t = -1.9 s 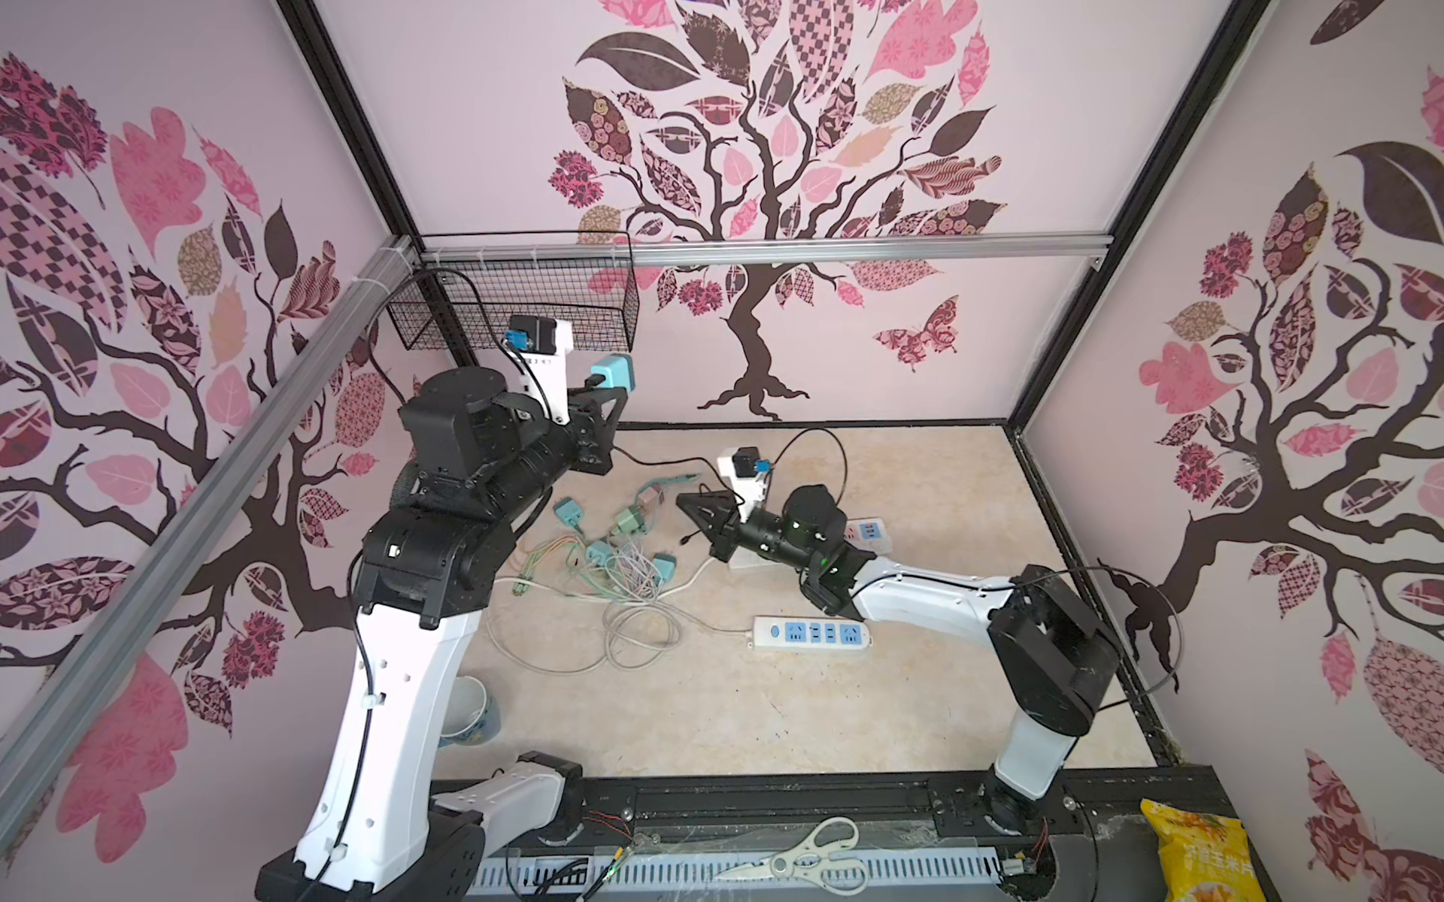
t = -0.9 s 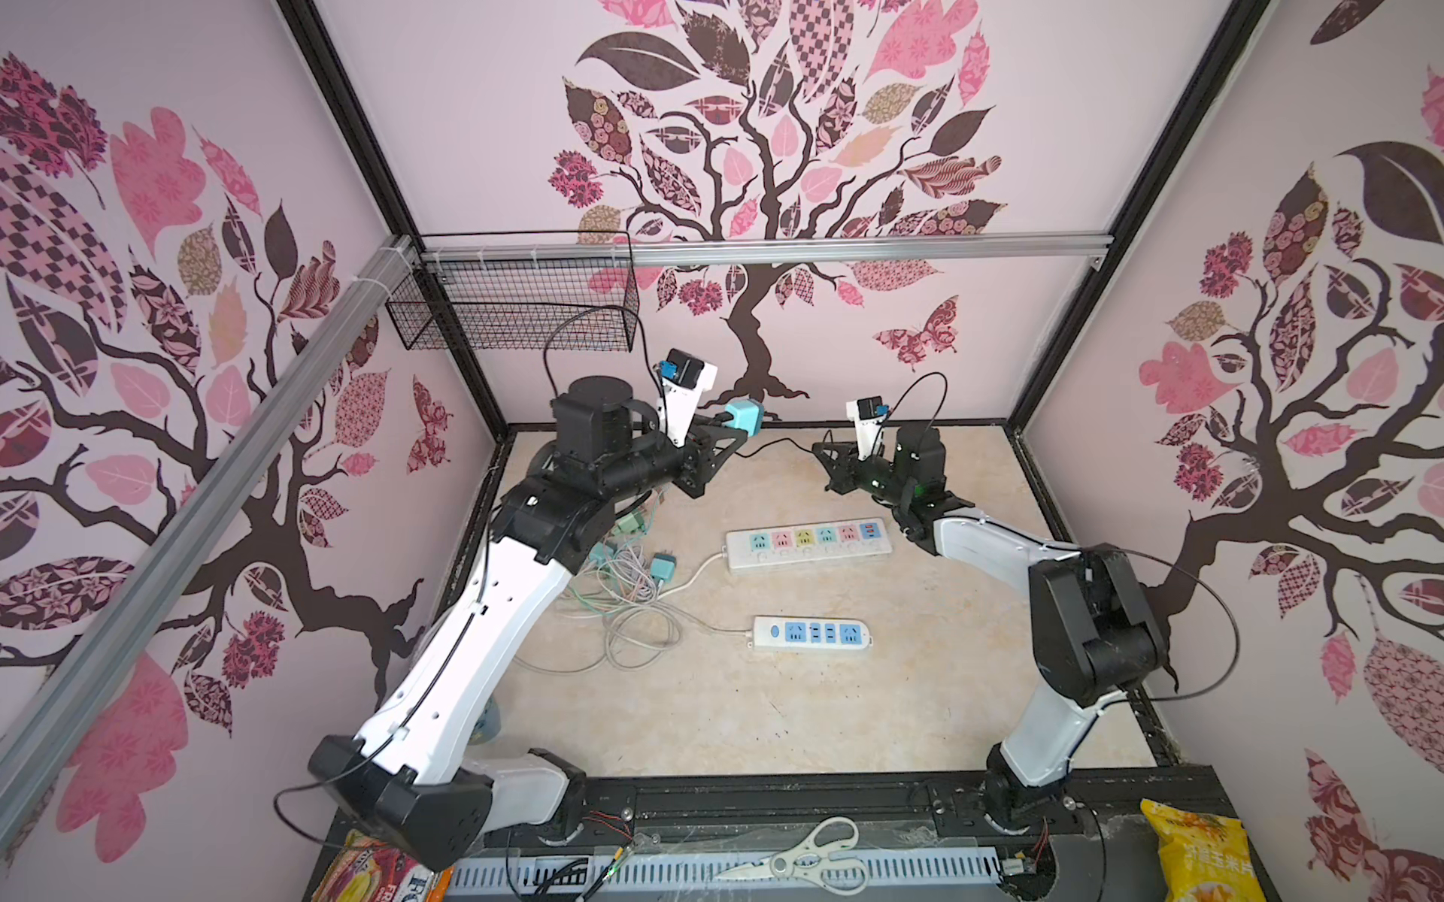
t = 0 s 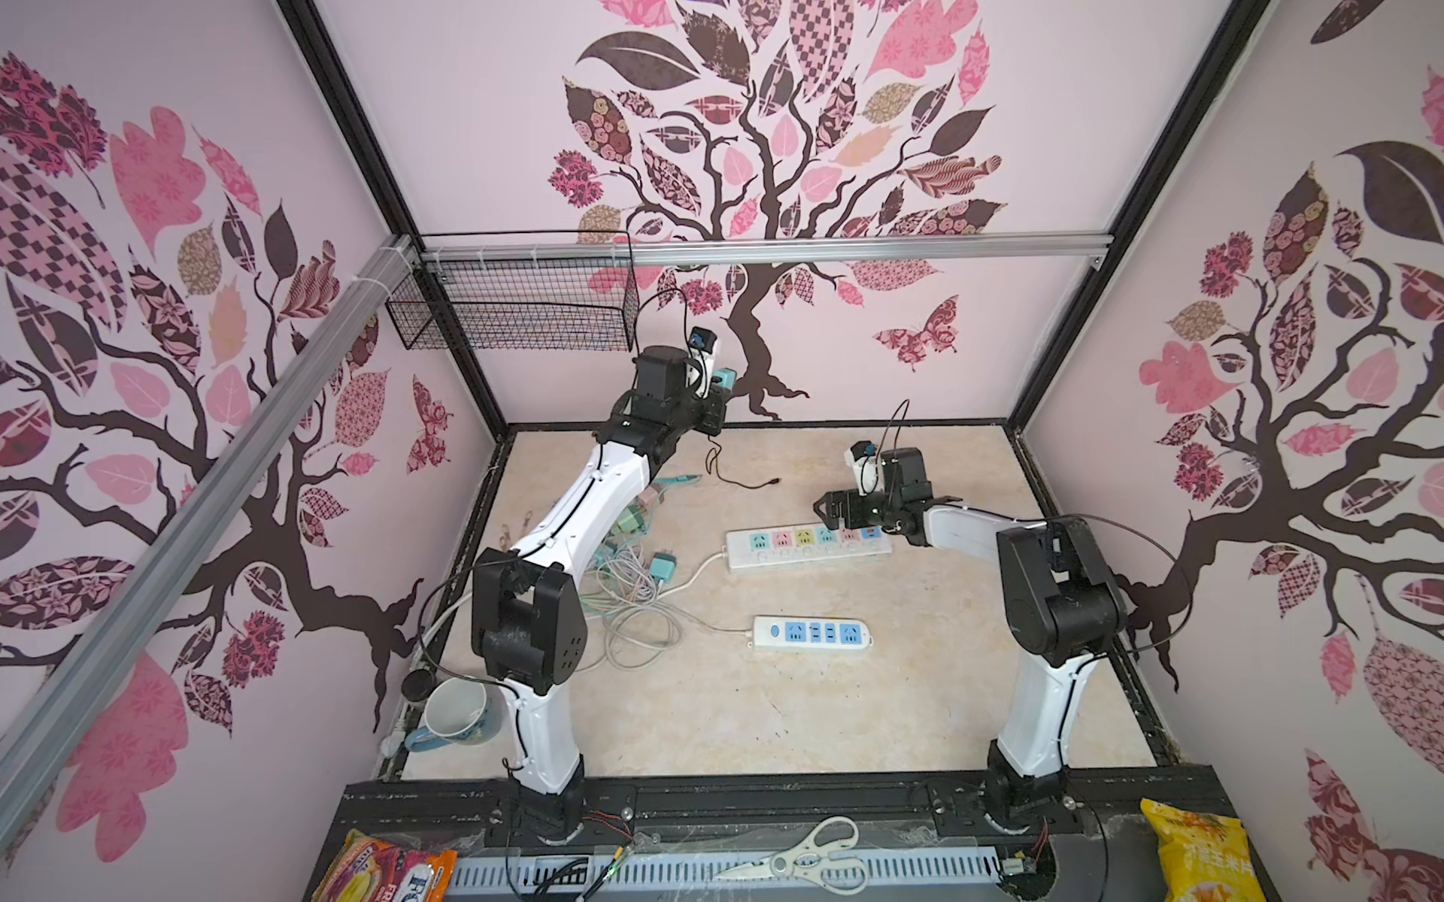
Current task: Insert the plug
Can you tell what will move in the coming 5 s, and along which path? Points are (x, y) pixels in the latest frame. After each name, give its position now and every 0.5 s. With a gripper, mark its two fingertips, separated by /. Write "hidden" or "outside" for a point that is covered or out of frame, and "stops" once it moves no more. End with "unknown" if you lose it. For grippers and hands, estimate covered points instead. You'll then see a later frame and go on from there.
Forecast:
teal plug with black cable: (722, 379) (752, 451) (755, 499) (757, 536) (759, 551) (746, 549) (745, 561) (747, 573) stops
power strip with multicolored sockets: (808, 541) (808, 541) (808, 541) (808, 548) (808, 566) (806, 574) (808, 584) stops
robot's left gripper: (714, 389)/(724, 392) (741, 451)/(746, 459) (742, 505)/(742, 515) (742, 524)/(742, 533) (745, 542)/(745, 551) (736, 543)/(735, 552) (726, 551)/(725, 561) (736, 559)/(735, 569) stops
robot's right gripper: (815, 506)/(853, 500) (828, 503)/(870, 503) (812, 498)/(851, 498) (800, 530)/(835, 521) (787, 559)/(812, 543) (760, 566)/(777, 545) (753, 586)/(761, 562) (831, 524)/(877, 509) (871, 527)/(922, 535) stops

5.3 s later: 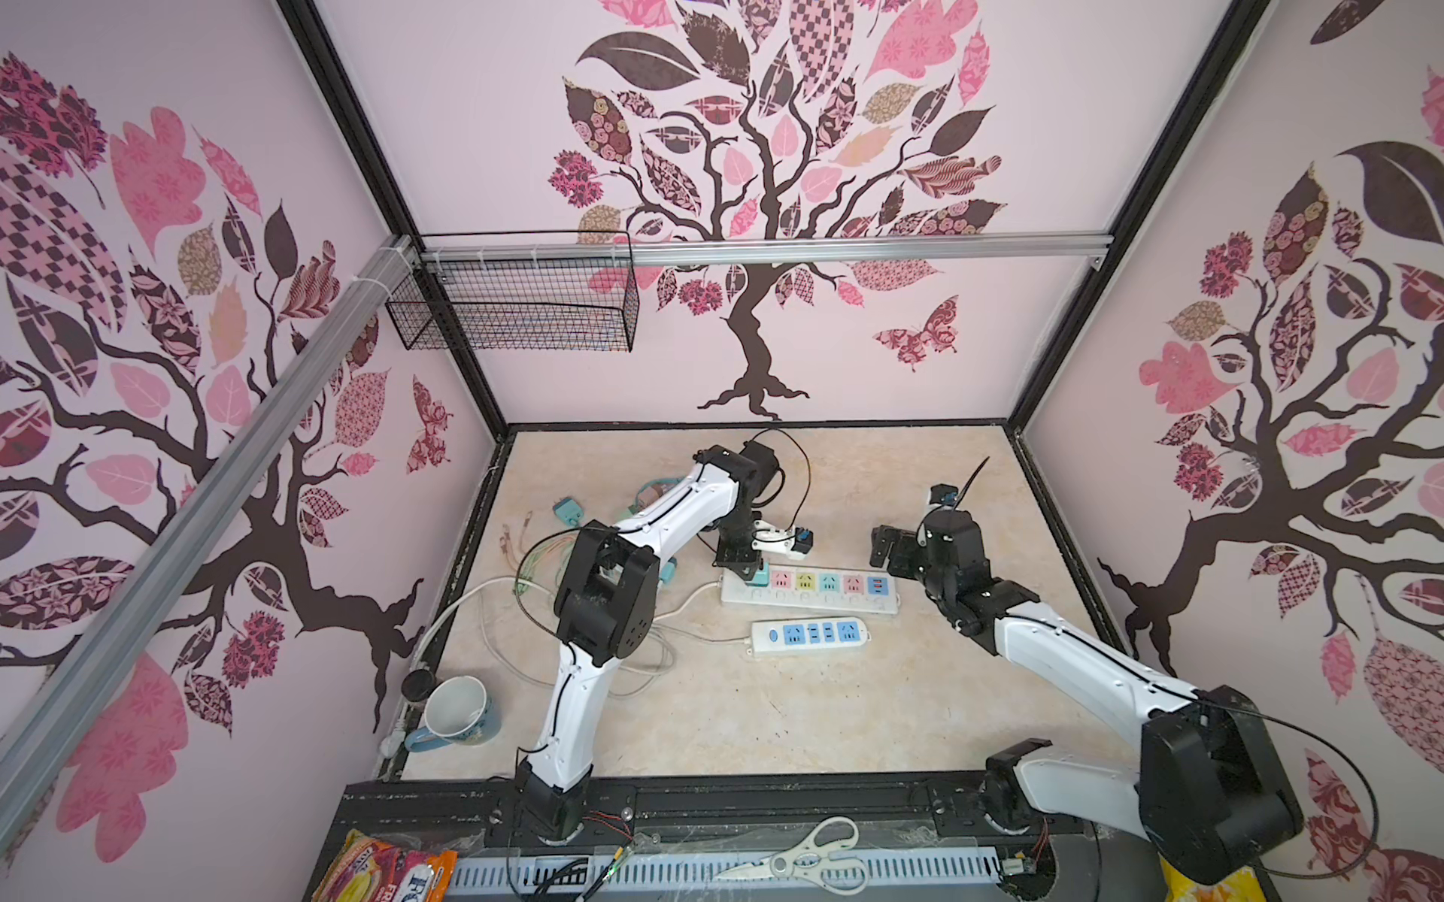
teal plug with white cable: (661, 568) hidden hidden hidden hidden (661, 568) (661, 568) (660, 571) (655, 565) (649, 553) (641, 488)
robot's left gripper: (747, 565)/(746, 574) (744, 566)/(743, 576) (745, 557)/(744, 577) (742, 503)/(751, 552) (689, 468)/(735, 492) (637, 551)/(673, 555) (651, 561)/(680, 570) (646, 568)/(675, 578) (649, 566)/(676, 575) (649, 554)/(667, 558) (621, 462)/(643, 461)
robot's right gripper: (874, 532)/(926, 541) (874, 533)/(927, 543) (874, 532)/(926, 543) (875, 541)/(924, 556) (876, 551)/(925, 568) (876, 548)/(925, 562) (875, 544)/(925, 558) (875, 543)/(924, 556) (876, 544)/(925, 557) (867, 536)/(913, 547) (807, 535)/(846, 528)

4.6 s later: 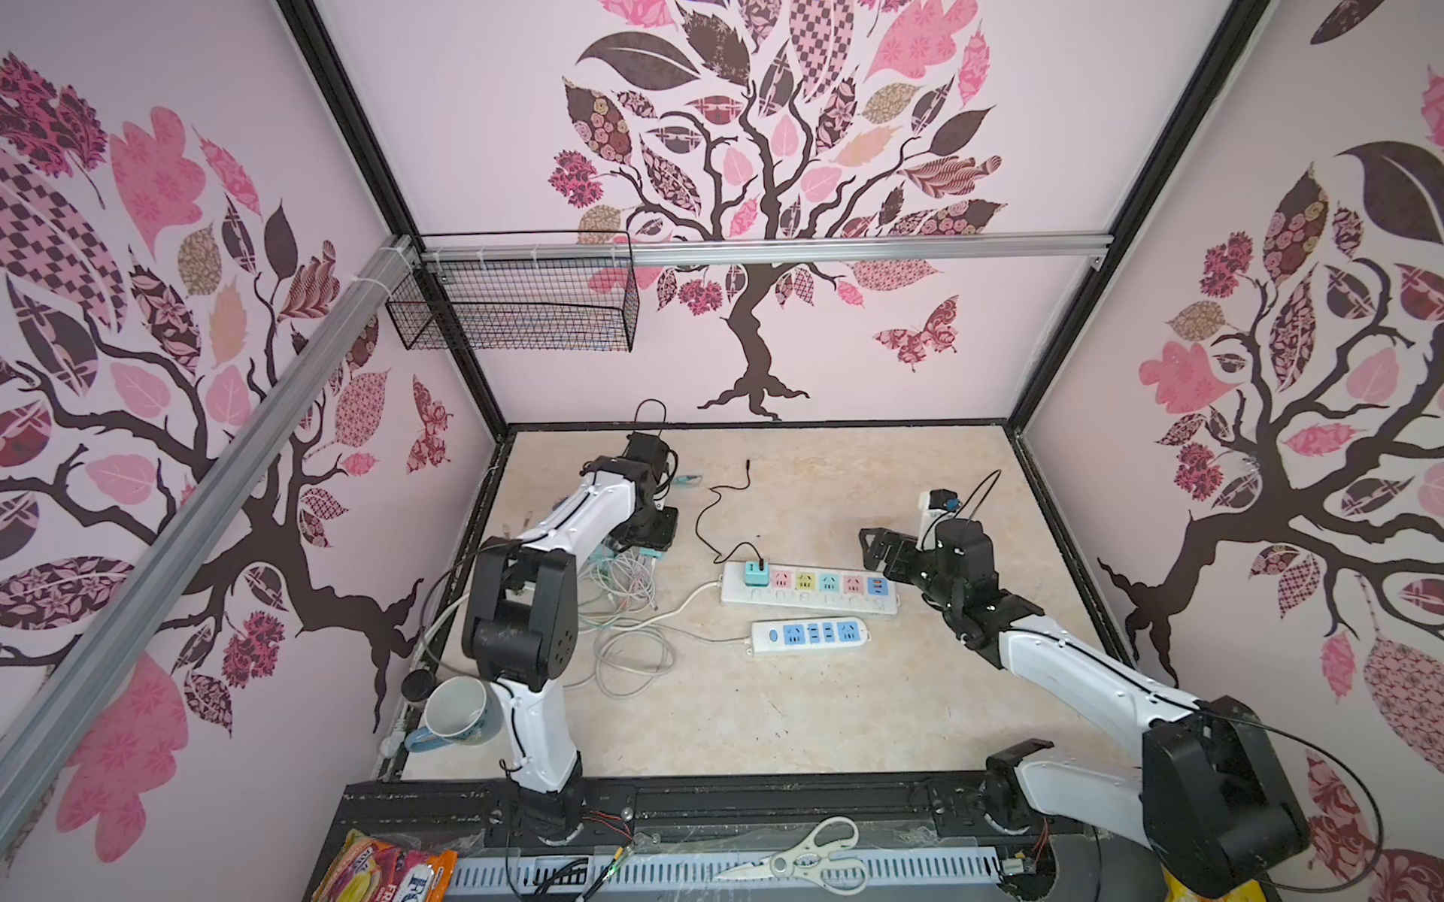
teal plug with white cable: (647, 550) (639, 473) (629, 408) (615, 399) (593, 405) (567, 407) (569, 387) (558, 343) (569, 338) (586, 338) (679, 350)
robot's left gripper: (643, 539)/(662, 542) (613, 448)/(636, 445) (610, 397)/(628, 387) (604, 393)/(622, 383) (577, 399)/(597, 389) (547, 401)/(571, 393) (550, 364)/(575, 360) (548, 328)/(573, 324) (553, 313)/(577, 311) (567, 330)/(590, 323) (651, 325)/(674, 323)
robot's right gripper: (859, 533)/(904, 543) (797, 532)/(834, 521) (686, 570)/(712, 531) (622, 563)/(651, 524) (603, 516)/(609, 510) (617, 483)/(619, 481) (665, 402)/(667, 399) (739, 262)/(743, 260) (725, 358)/(727, 356) (689, 329)/(691, 327) (834, 340)/(837, 339)

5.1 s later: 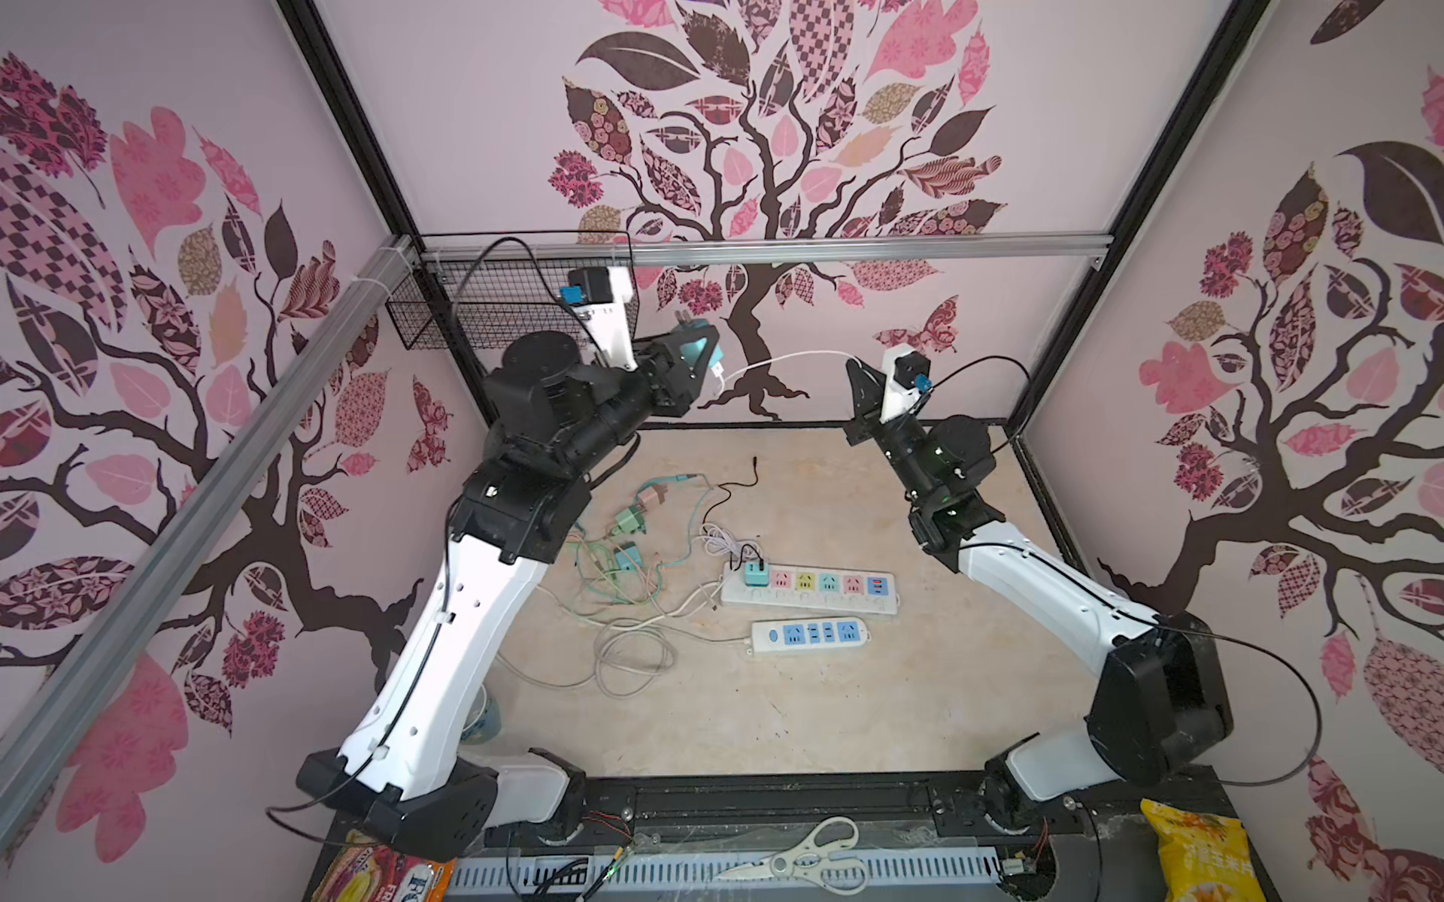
teal plug with white cable: (702, 354) (792, 381) (803, 434) (800, 446) (802, 432) (803, 433) (802, 438) (801, 443) (804, 449) stops
robot's left gripper: (688, 334)/(710, 332) (779, 372)/(797, 366) (793, 434)/(807, 424) (787, 444)/(799, 430) (791, 428)/(800, 411) (796, 436)/(803, 418) (796, 438)/(803, 420) (795, 442)/(802, 424) (699, 442)/(737, 418) (709, 499)/(743, 494) (761, 502)/(787, 499)
robot's right gripper: (851, 360)/(854, 359) (928, 412)/(931, 412) (912, 468)/(931, 466) (894, 452)/(937, 457) (835, 466)/(855, 466) (817, 448)/(833, 446) (799, 443)/(812, 440) (798, 440)/(805, 436) (803, 452)/(811, 447) stops

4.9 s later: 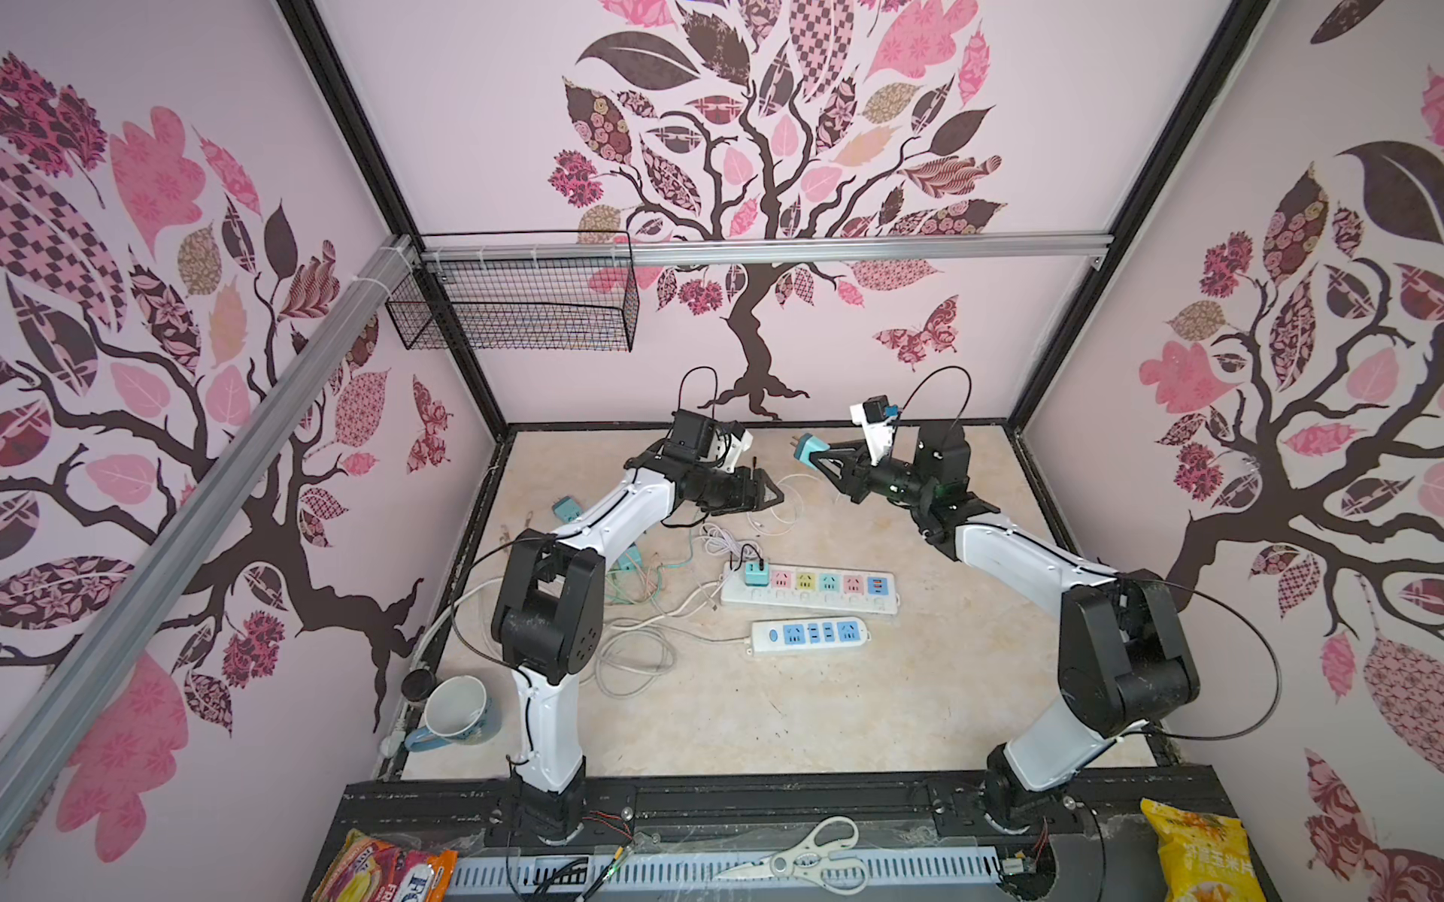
teal plug with white cable: (810, 451) (799, 477) (787, 508) (778, 549) (787, 554) (796, 558) (790, 564) (785, 570) stops
robot's left gripper: (752, 502)/(781, 498) (738, 480)/(738, 479) (697, 458)/(697, 457) (705, 503)/(706, 503) stops
robot's right gripper: (810, 456)/(817, 450) (803, 475)/(809, 465) (786, 514)/(788, 500) (785, 554)/(786, 540) (792, 560)/(793, 545) (808, 563)/(809, 549) (792, 584)/(793, 569) (789, 581)/(788, 566) (785, 582)/(784, 568) (781, 584)/(780, 570) (776, 592)/(774, 563)

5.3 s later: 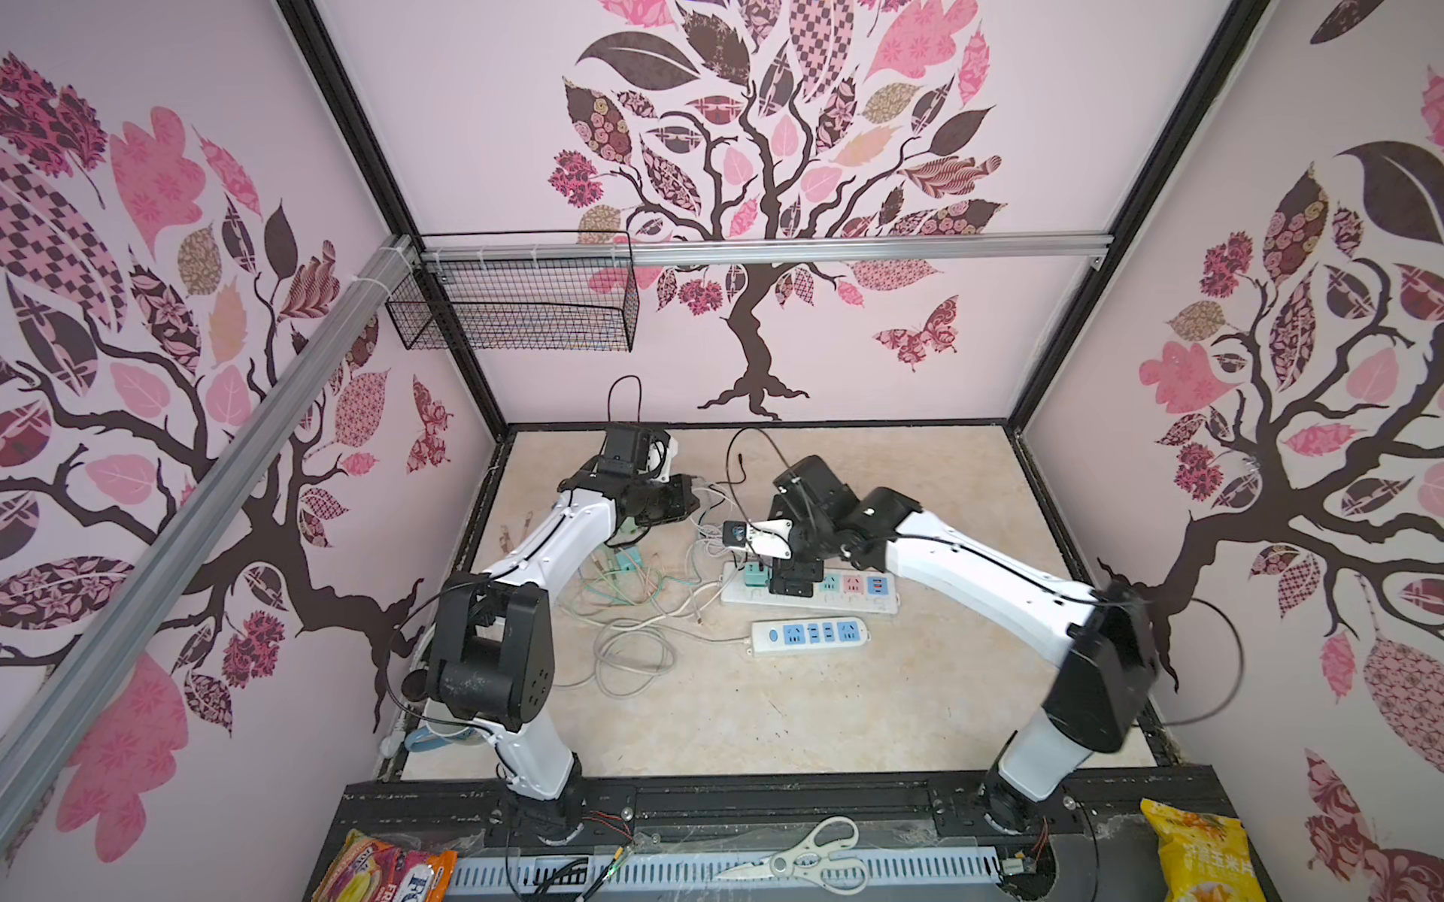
robot's left gripper: (697, 503)/(697, 503) (720, 456)/(721, 456) (751, 418)/(752, 418) (739, 439)/(759, 452) (676, 422)/(724, 437) (639, 470)/(690, 465) (599, 520)/(649, 504) (601, 513)/(652, 515) (612, 504)/(648, 517) (619, 509)/(646, 524) (623, 508)/(643, 518)
robot's right gripper: (770, 582)/(773, 521) (807, 509)/(861, 488) (833, 497)/(889, 495) (839, 499)/(895, 501) (880, 497)/(924, 518) (873, 529)/(910, 556) (876, 555)/(915, 585) (881, 557)/(921, 587) stops

